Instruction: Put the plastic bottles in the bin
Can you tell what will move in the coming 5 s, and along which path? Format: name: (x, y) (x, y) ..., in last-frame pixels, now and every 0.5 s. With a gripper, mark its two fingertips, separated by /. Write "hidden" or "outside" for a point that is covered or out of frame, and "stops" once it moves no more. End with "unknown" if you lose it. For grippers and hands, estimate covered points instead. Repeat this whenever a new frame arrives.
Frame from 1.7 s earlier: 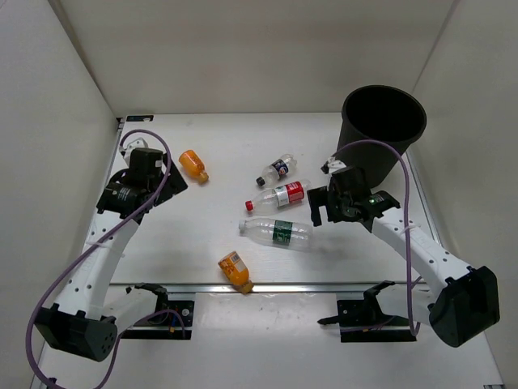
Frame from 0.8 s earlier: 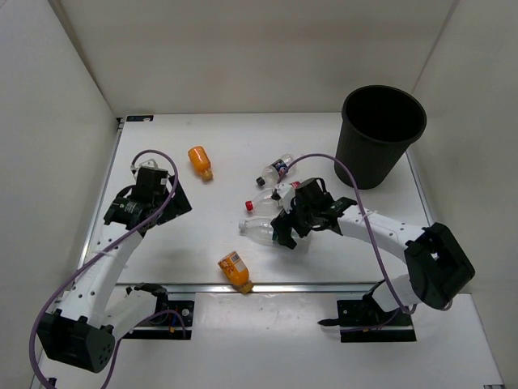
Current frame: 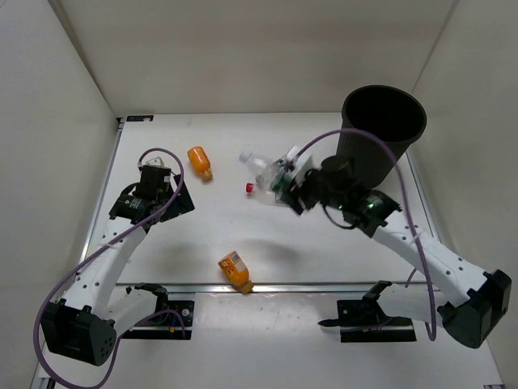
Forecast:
clear bottle with green label: (271, 177) (335, 145) (380, 123) hidden (383, 145) (379, 141) (378, 140) hidden hidden (381, 137) (381, 137)
orange bottle with barcode label: (236, 271) (236, 271) (236, 271) (236, 271) (235, 271) (233, 271) (279, 196) (356, 110) (376, 118) hidden hidden
robot's left gripper: (163, 215)/(189, 205) (178, 218)/(205, 213) (195, 231)/(222, 234) (176, 219)/(204, 214) (149, 200)/(177, 188) (148, 197)/(175, 184) (159, 197)/(185, 186) (197, 205)/(222, 200) (193, 195)/(218, 188) (185, 171)/(207, 161) (189, 158)/(210, 148)
robot's right gripper: (284, 196)/(295, 182) (371, 104)/(390, 100) (367, 108)/(401, 102) (260, 198)/(278, 172) (237, 274)/(244, 245) (227, 280)/(234, 261) (240, 206)/(253, 192) (365, 88)/(387, 88) (371, 103)/(405, 104) (292, 127)/(323, 115) (278, 176)/(303, 167)

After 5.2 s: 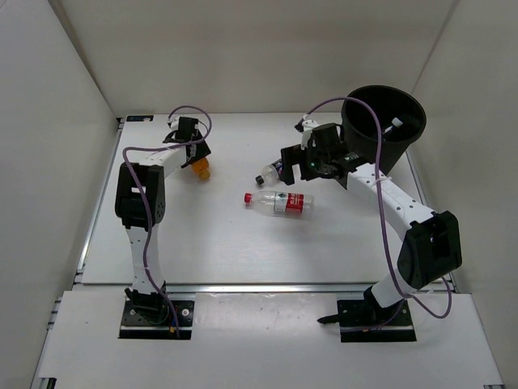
orange bottle: (198, 162) (227, 169) (250, 172) (266, 171) (274, 175) (277, 176) (330, 129) (375, 124) hidden hidden hidden
clear bottle with red label: (280, 203) (280, 201) (280, 200) (280, 201) (280, 202) (280, 200) (280, 199) (280, 202) (280, 203) (281, 201) (280, 192)
robot's left gripper: (189, 161)/(204, 153) (206, 166)/(220, 159) (247, 165)/(258, 159) (265, 160)/(273, 158) (271, 167)/(279, 166) (266, 163)/(283, 163) (222, 165)/(241, 163) (213, 187)/(237, 185) (188, 196)/(212, 188) (181, 192)/(207, 185) (182, 189)/(208, 184)
robot's right gripper: (281, 178)/(306, 170) (259, 184)/(281, 172) (257, 187)/(274, 183) (258, 183)/(267, 182) (265, 180)/(272, 180) (268, 179)/(275, 179) (321, 132)/(334, 133) (375, 107)/(401, 116) (300, 143)/(328, 126) (273, 207)/(288, 188) (278, 211)/(287, 199)

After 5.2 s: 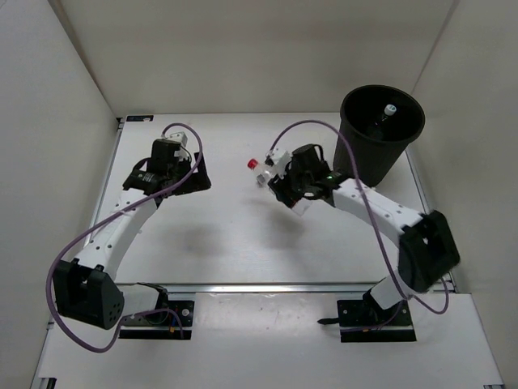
clear bottle with green label: (377, 129) (377, 129) hidden hidden (384, 142) (383, 143) (383, 143) (383, 143) hidden (384, 141) (385, 139)
clear bottle with red label: (280, 187) (364, 108) (376, 115) (360, 128) (361, 127) (361, 127) (361, 127) (361, 127) (361, 127) (362, 126) hidden
small clear bottle with black cap: (278, 169) (278, 169) (278, 169) (278, 169) (278, 169) (279, 167) (278, 159) (308, 131) (376, 102) hidden hidden
robot's left gripper: (184, 188)/(210, 183) (208, 186)/(233, 185) (214, 185)/(238, 186) (162, 180)/(189, 172) (159, 176)/(185, 168) (151, 153)/(177, 144) (151, 159)/(176, 149) (184, 175)/(210, 170) (218, 188)/(243, 186) (204, 167)/(230, 163) (131, 180)/(159, 167)
robot's right gripper: (279, 196)/(288, 184) (384, 102)/(403, 98) (363, 108)/(394, 103) (272, 114)/(302, 108) (270, 165)/(297, 167) (269, 162)/(294, 169) (276, 164)/(289, 167) (279, 105)/(295, 106) (381, 84)/(410, 94) (348, 106)/(383, 105) (295, 172)/(324, 162)

